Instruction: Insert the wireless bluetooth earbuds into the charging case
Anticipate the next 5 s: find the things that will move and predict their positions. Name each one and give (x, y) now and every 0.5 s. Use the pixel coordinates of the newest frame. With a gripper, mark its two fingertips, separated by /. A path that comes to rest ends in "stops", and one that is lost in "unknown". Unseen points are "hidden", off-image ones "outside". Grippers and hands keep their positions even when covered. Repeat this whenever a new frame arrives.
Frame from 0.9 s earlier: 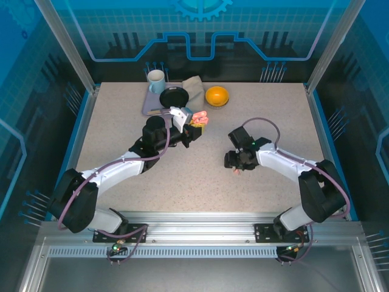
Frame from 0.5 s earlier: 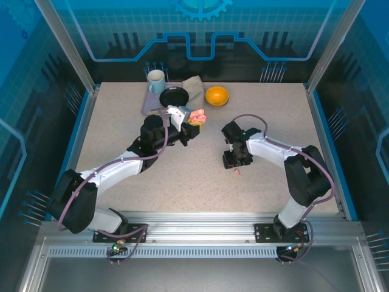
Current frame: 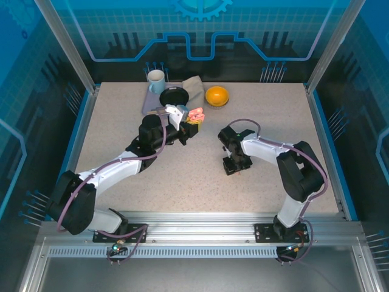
pink charging case: (196, 116) (196, 115) (195, 115) (195, 115) (195, 115) (196, 116) (211, 119) (219, 117) (222, 112) (226, 106) (226, 106)
pink wireless earbud: (237, 172) (237, 172) (237, 172) (237, 172) (237, 172) hidden hidden hidden hidden (233, 102) (232, 103)
robot's left gripper: (197, 118)/(200, 121) (197, 118)/(200, 121) (196, 118)/(199, 121) (196, 118)/(199, 121) (196, 118)/(199, 121) (198, 120)/(200, 123) (211, 127)/(213, 130) (224, 115)/(226, 119) (228, 110)/(230, 114) stops
robot's right gripper: (231, 172)/(240, 169) (231, 171)/(239, 168) (233, 172)/(240, 169) (233, 172)/(239, 170) (234, 172)/(237, 171) (237, 155)/(240, 154) (245, 109)/(250, 109) (239, 99)/(243, 99) (237, 99)/(240, 98) (236, 100)/(239, 100) (235, 102)/(237, 101)

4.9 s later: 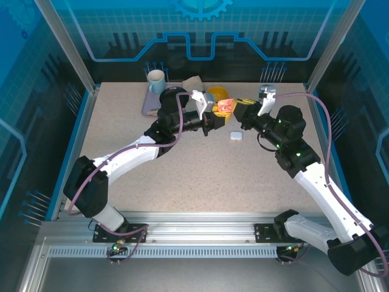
pink charging case: (226, 106) (226, 106) (227, 106) (227, 107) (227, 113) (223, 125) (216, 140) (211, 148) stops
pink wireless earbud: (232, 103) (231, 104) hidden (230, 108) (231, 114) hidden hidden hidden hidden hidden hidden
robot's left gripper: (228, 110)/(230, 114) (228, 110)/(230, 114) (228, 110)/(230, 114) (229, 110)/(231, 114) (228, 116)/(230, 120) (226, 120)/(227, 124) (219, 129)/(222, 129) (207, 151)/(215, 148) (162, 124)/(182, 124) (132, 146)/(152, 148) (129, 135)/(148, 135)
robot's right gripper: (235, 102)/(238, 101) (234, 103)/(236, 103) (229, 107)/(235, 105) (229, 100)/(240, 98) (235, 75)/(241, 76) (222, 112)/(224, 112) (247, 134)/(253, 137) (253, 136)/(264, 142) (263, 126)/(284, 134) (261, 143)/(282, 145) (252, 138)/(273, 136)

